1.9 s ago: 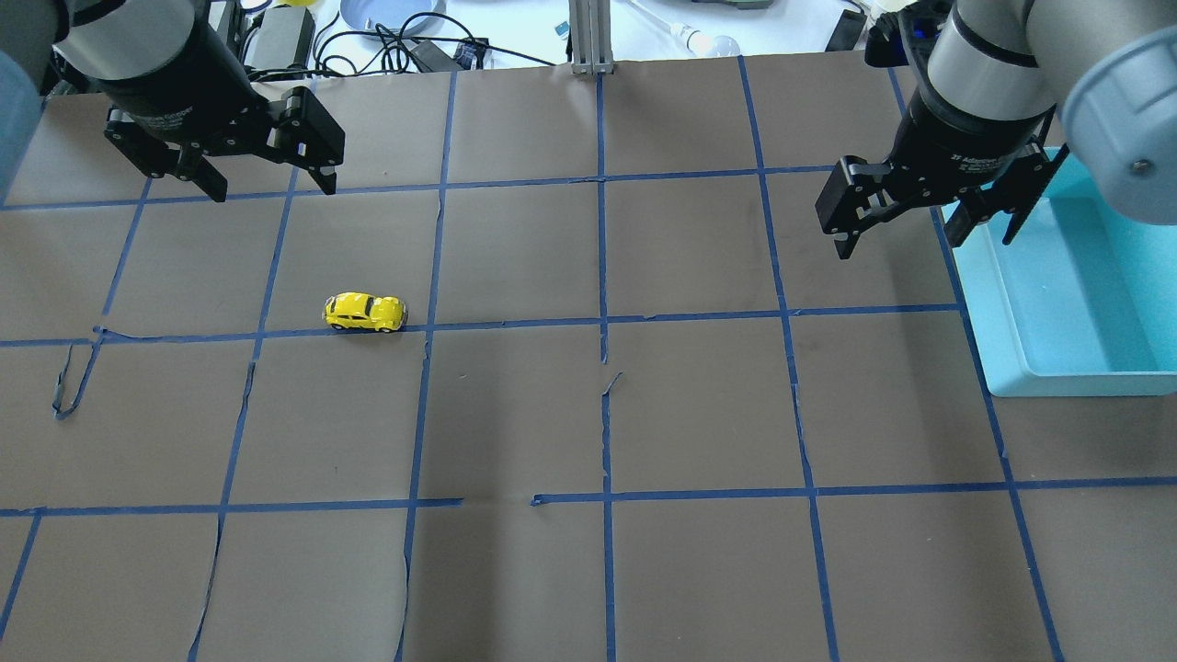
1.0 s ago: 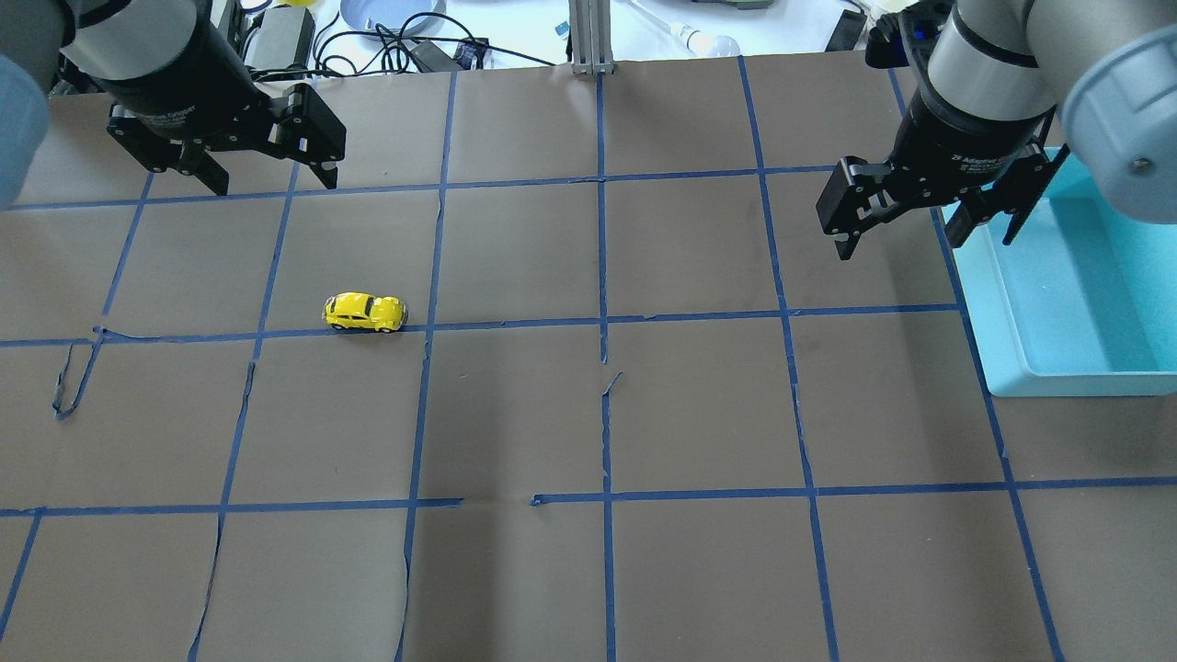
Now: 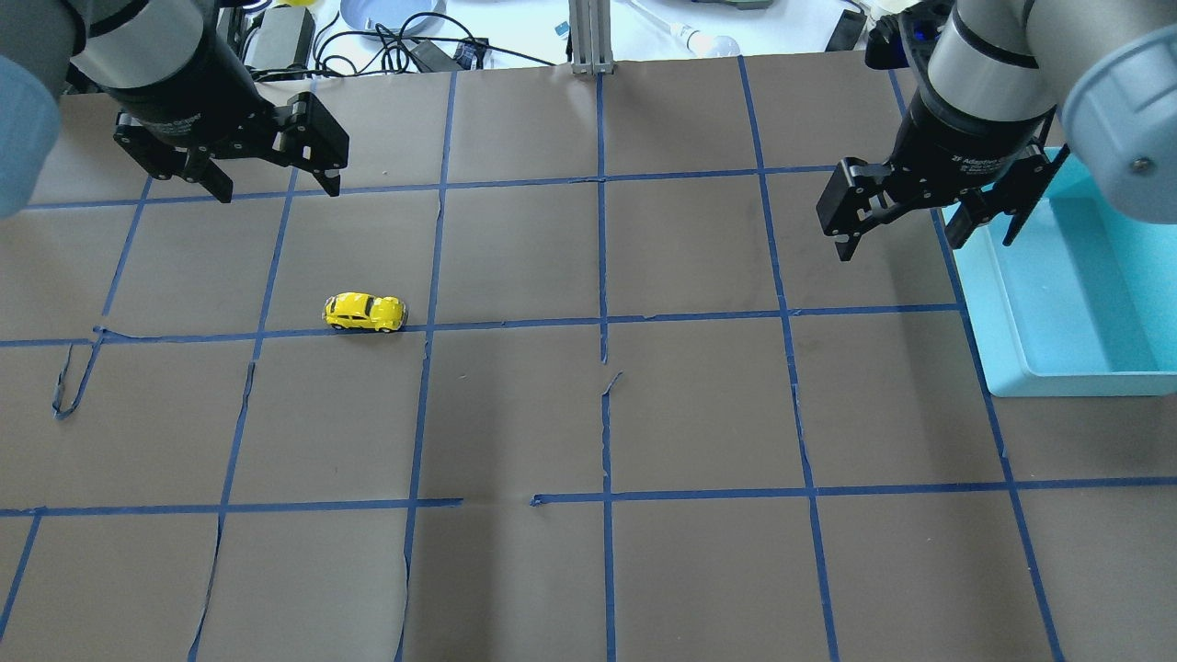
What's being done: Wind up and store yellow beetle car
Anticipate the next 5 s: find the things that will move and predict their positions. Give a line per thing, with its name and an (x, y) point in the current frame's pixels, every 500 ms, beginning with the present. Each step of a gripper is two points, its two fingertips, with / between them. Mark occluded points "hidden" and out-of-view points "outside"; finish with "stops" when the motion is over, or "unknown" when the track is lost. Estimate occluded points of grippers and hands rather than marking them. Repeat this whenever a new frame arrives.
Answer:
robot's left gripper: (235, 196)/(333, 189) (240, 203)/(337, 196) (240, 199)/(336, 199) (263, 215)/(332, 250) (304, 242)/(325, 301) (339, 259)/(330, 321) (350, 267)/(334, 324) (349, 271)/(336, 325) (358, 275)/(350, 326) (362, 287)/(354, 324) (362, 293)/(356, 319)

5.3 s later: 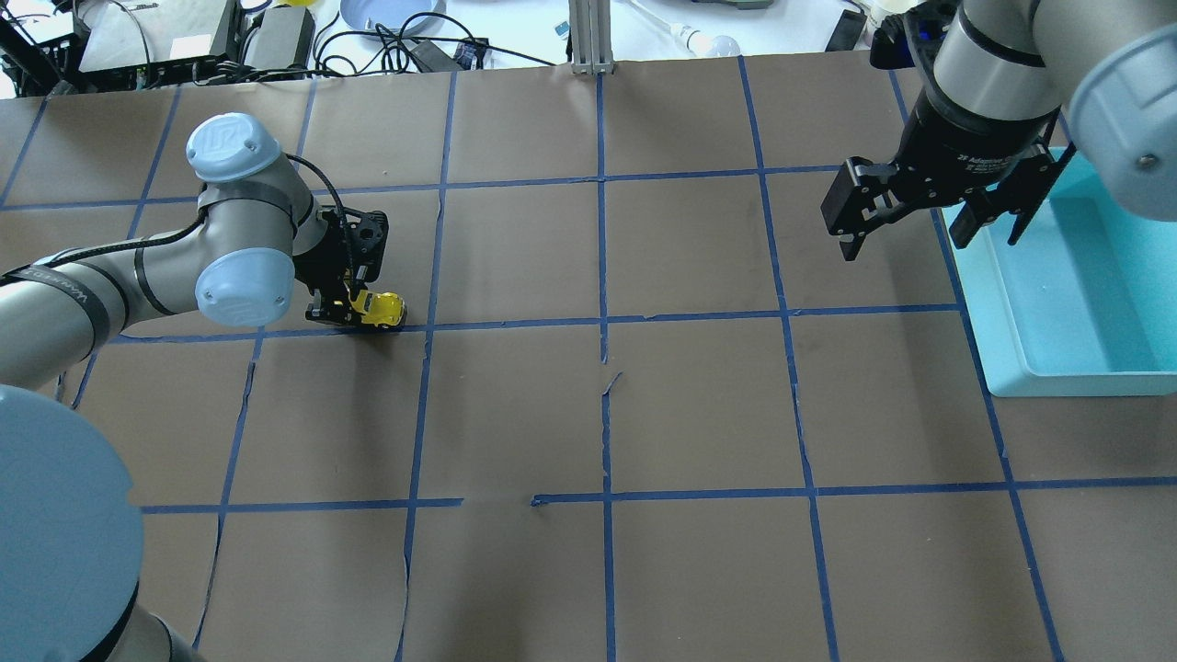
yellow beetle toy car: (364, 309) (336, 309) (307, 313) (281, 314) (276, 316) (328, 314) (477, 312) (715, 308) (867, 304) (916, 302) (916, 302)
robot's left gripper: (360, 293)/(355, 319) (331, 295)/(327, 321) (303, 298)/(299, 324) (277, 301)/(272, 327) (270, 303)/(266, 329) (266, 283)/(259, 330) (281, 260)/(278, 310) (326, 195)/(342, 244) (339, 164)/(397, 197) (289, 159)/(370, 176) (252, 195)/(347, 194)
robot's right gripper: (852, 250)/(953, 239) (852, 249)/(953, 238) (852, 250)/(953, 240) (852, 252)/(953, 242) (852, 253)/(953, 242) (852, 253)/(953, 242) (852, 253)/(953, 243) (852, 254)/(953, 243) (852, 253)/(953, 242) (866, 227)/(956, 202) (906, 234)/(956, 184)

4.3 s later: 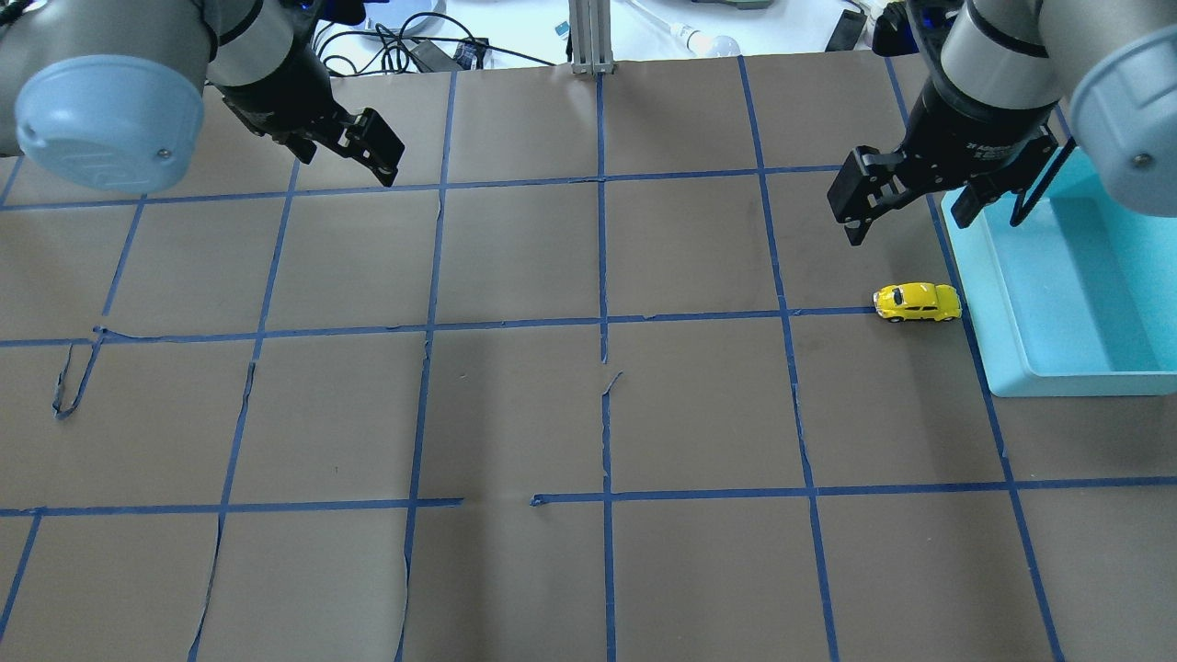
yellow beetle toy car: (916, 302) (916, 302) (916, 302) (916, 302) (916, 302) (916, 302) (916, 307) (894, 279) (952, 198) (1034, 207) (1091, 260)
robot's left gripper: (315, 159)/(389, 180) (261, 178)/(352, 186) (249, 209)/(345, 201) (241, 199)/(338, 195) stops
robot's right gripper: (856, 237)/(955, 221) (891, 231)/(958, 188) (922, 239)/(949, 181) (922, 265)/(921, 208) (910, 295)/(905, 242) (914, 324)/(909, 273) (912, 321)/(909, 293) (882, 295)/(879, 266) (912, 209)/(907, 178) (1068, 208)/(1060, 178) (1087, 274)/(1081, 245)

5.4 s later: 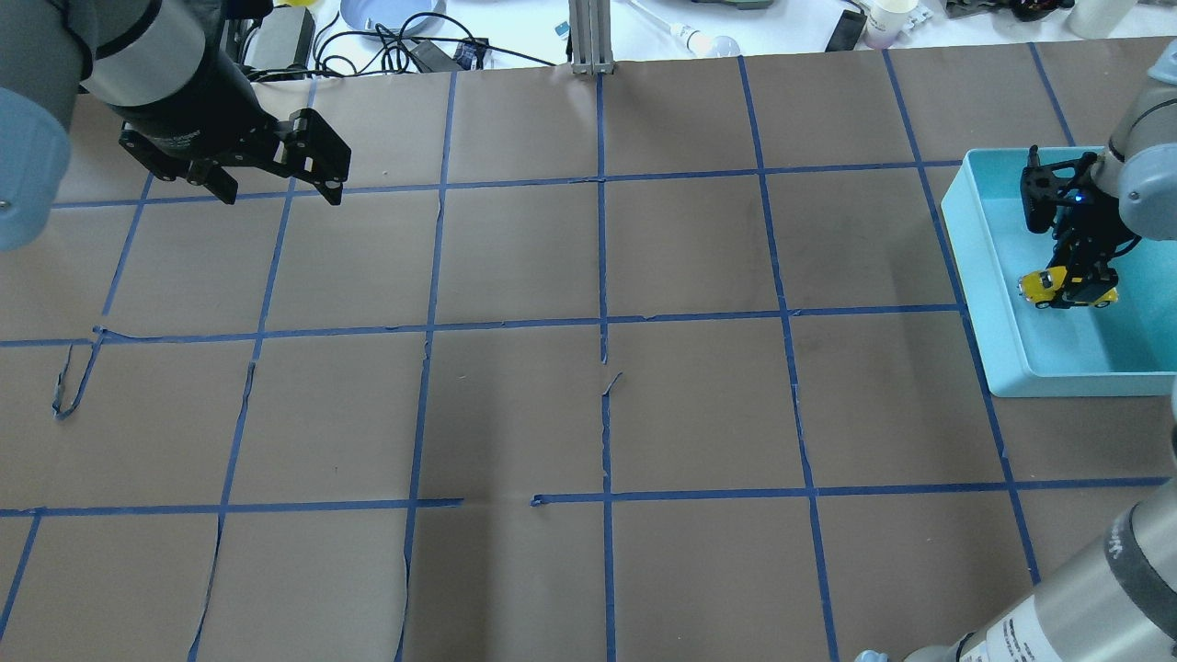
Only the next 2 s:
robot's right gripper: (1065, 299)/(1059, 271) (1098, 275)/(1092, 218) (1116, 248)/(1157, 196) (1031, 216)/(1124, 203) (873, 217)/(974, 219)

